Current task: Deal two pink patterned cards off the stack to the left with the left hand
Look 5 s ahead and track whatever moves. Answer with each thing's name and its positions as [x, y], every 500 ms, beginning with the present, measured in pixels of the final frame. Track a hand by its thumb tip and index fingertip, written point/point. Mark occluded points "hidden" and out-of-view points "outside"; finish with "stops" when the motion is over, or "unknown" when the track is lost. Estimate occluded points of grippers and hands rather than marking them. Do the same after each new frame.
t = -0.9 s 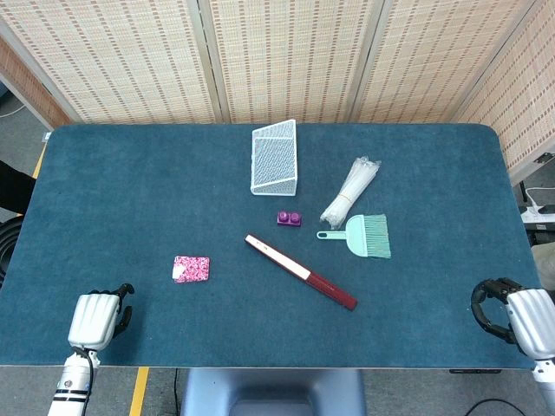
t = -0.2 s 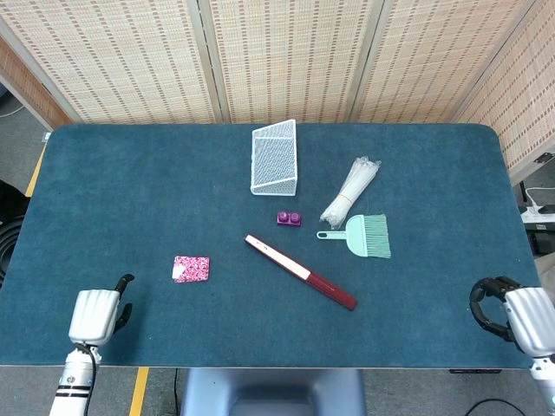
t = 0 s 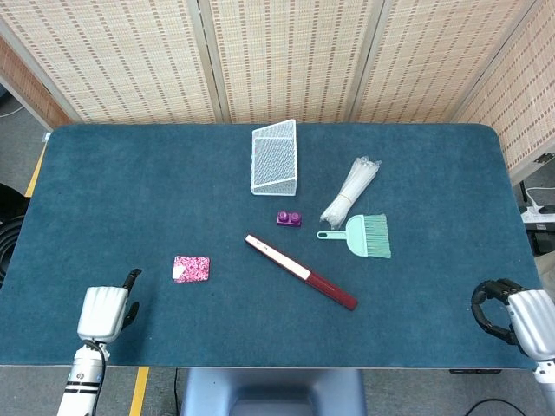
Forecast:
left robot hand: [136, 303]/[140, 271] [160, 293]/[162, 262] [173, 285]/[173, 256] [177, 282]/[179, 255] [180, 281]/[183, 255] [181, 281]/[185, 256] [181, 281]/[186, 255] [186, 283]/[191, 254] [189, 283]/[195, 255] [187, 282]/[192, 256] [181, 282]/[187, 256]

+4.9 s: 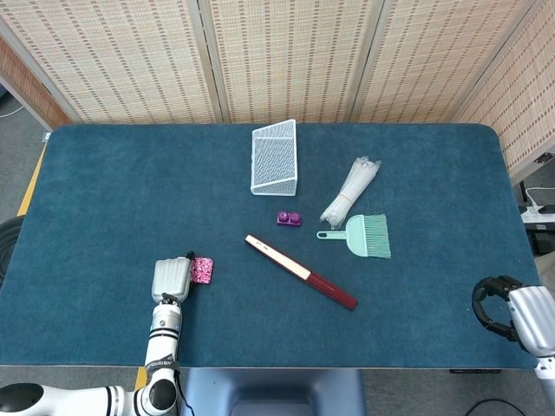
pink patterned card: [194, 270] [175, 270] [155, 270] [139, 271] stops
pink patterned card: hidden [194, 270] [194, 270] [194, 270] [194, 270] [194, 270] [194, 270] [195, 270] [196, 270] [177, 277] [146, 295]
left robot hand: [186, 282]/[192, 257] [165, 282]/[170, 256] [146, 283]/[150, 257] [132, 284]/[135, 256] [147, 285]/[151, 253] [183, 286]/[190, 256] [190, 285]/[197, 255] [191, 284]/[198, 256] [193, 284]/[198, 256] [172, 292]/[178, 263] [142, 310]/[146, 281]

